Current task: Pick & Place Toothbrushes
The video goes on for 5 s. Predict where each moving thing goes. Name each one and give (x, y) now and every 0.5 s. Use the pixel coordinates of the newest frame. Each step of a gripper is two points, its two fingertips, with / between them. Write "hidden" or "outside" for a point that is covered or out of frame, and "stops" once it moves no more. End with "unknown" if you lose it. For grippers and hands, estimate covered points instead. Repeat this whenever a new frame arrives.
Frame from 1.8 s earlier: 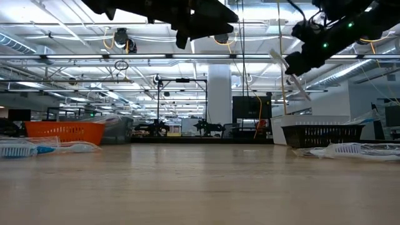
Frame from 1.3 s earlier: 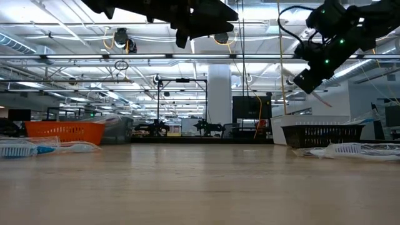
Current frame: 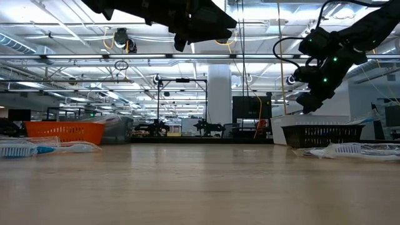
wrapped green and white toothbrush: (379, 149) (379, 149) (379, 149) (379, 149) (379, 149) (379, 149) (373, 142) (347, 109) (298, 49) (269, 18) (260, 14)
robot's left gripper: (231, 33)/(235, 25) (231, 33)/(235, 25) (231, 33)/(235, 25) (231, 33)/(235, 25) (231, 33)/(235, 25) (231, 34)/(235, 26) (231, 34)/(235, 26) (231, 33)/(235, 25) (233, 23)/(238, 13) (236, 5)/outside (240, 9)/outside
robot's right gripper: (305, 107)/(310, 102) (289, 107)/(291, 105) (308, 104)/(305, 108) (358, 101)/(348, 111) (386, 132)/(373, 137) (399, 160)/(389, 160) (394, 159)/(392, 159) (321, 101)/(321, 101) (269, 24)/(269, 25) outside outside

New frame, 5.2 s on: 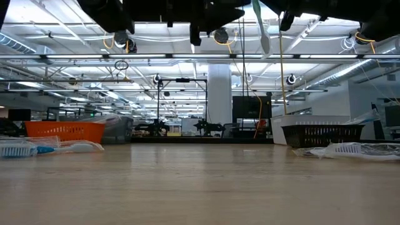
wrapped green and white toothbrush: (258, 15) (259, 19) (258, 21) (241, 25) (193, 37) (146, 61) (118, 91) (106, 100) (101, 107) (101, 113) (102, 116)
robot's left gripper: (243, 11)/(248, 0) (258, 14)/(264, 3) (262, 16)/(263, 15) (256, 25)/(257, 24) (189, 43)/(189, 43) (147, 68)/(147, 68) (119, 97)/(119, 97) (107, 103)/(107, 103) (99, 109)/(99, 109) (99, 119)/(99, 119) (96, 120)/(97, 120)
robot's right gripper: outside outside outside outside (247, 5)/(248, 13) (246, 8)/(247, 16) (246, 12)/(247, 20) stops

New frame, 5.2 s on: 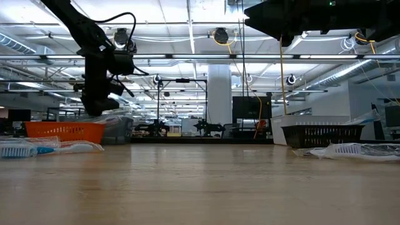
wrapped blue and white toothbrush: (15, 147) (15, 147) (15, 147) (15, 147) (15, 147) (15, 147) (15, 147) (15, 147) (15, 146) (16, 144) (48, 121)
robot's left gripper: (94, 119)/(97, 121) (91, 118)/(96, 122) (95, 105)/(101, 107) (89, 105)/(94, 105) (62, 108)/(65, 107) (35, 132)/(36, 134) (41, 134)/(43, 136) (44, 135)/(45, 136) (37, 149)/(36, 151) (39, 145)/(39, 145) (92, 100)/(92, 100)

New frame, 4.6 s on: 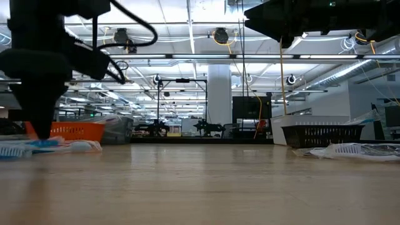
wrapped blue and white toothbrush: (16, 144) (56, 116) (152, 94) (217, 54) (223, 114) (229, 148) stops
robot's left gripper: (45, 139)/(45, 139) (106, 91)/(106, 91) (175, 47)/(175, 47) (219, 10)/(219, 10) (217, 18)/(217, 18) (215, 21)/(215, 21) (211, 26)/(212, 26) (199, 93)/(199, 93) (202, 127)/(200, 134) (205, 131)/(201, 136) (200, 146)/(197, 151)
robot's right gripper: (246, 16)/(247, 24) (246, 19)/(246, 27) (246, 15)/(245, 24) (240, 23)/(239, 32) (231, 41)/(231, 49) (234, 84)/(235, 90) (238, 114)/(239, 119) (241, 101)/(242, 106) stops

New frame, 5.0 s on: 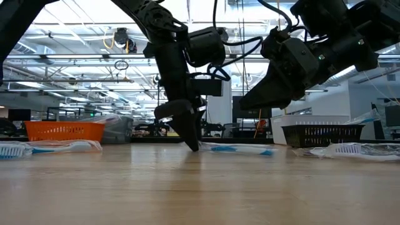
wrapped blue and white toothbrush: (229, 149) (224, 136) (218, 124) (215, 114) (217, 112) (219, 110) (220, 110) (237, 103) (277, 102) (305, 104) (327, 109)
robot's left gripper: (200, 146)/(197, 151) (192, 149)/(192, 149) (185, 126)/(185, 126) (183, 112)/(183, 112) (185, 111)/(185, 111) (188, 108)/(188, 108) (190, 107)/(190, 107) (183, 93)/(182, 95) (185, 81)/(185, 82) (187, 80)/(187, 81) (189, 79)/(190, 80)
robot's right gripper: (242, 103)/(243, 107) (243, 104)/(243, 108) (243, 106)/(243, 109) (242, 105)/(242, 108) (241, 106)/(241, 108) (242, 107)/(242, 109) (244, 112)/(244, 113) (253, 104)/(253, 104) (304, 98)/(305, 98) (340, 100)/(340, 100) (353, 93)/(354, 93)

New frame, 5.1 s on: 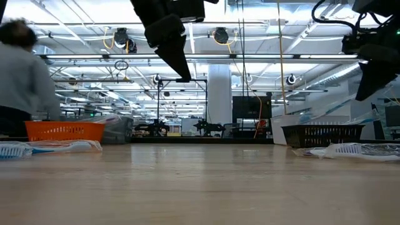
wrapped blue and white toothbrush: (331, 111) (342, 141) (350, 148) (351, 148) (351, 148) (355, 149) (354, 142) (353, 135) (348, 121) (336, 97) (329, 109)
robot's right gripper: (359, 95)/(360, 95) (355, 94)/(357, 94) (352, 93)/(354, 93) (370, 119)/(368, 121) (352, 135)/(349, 133) (358, 140)/(354, 138) (370, 145)/(364, 144) (366, 146)/(365, 146) (337, 104)/(337, 104) (327, 90)/(327, 90) (325, 104)/(325, 104)

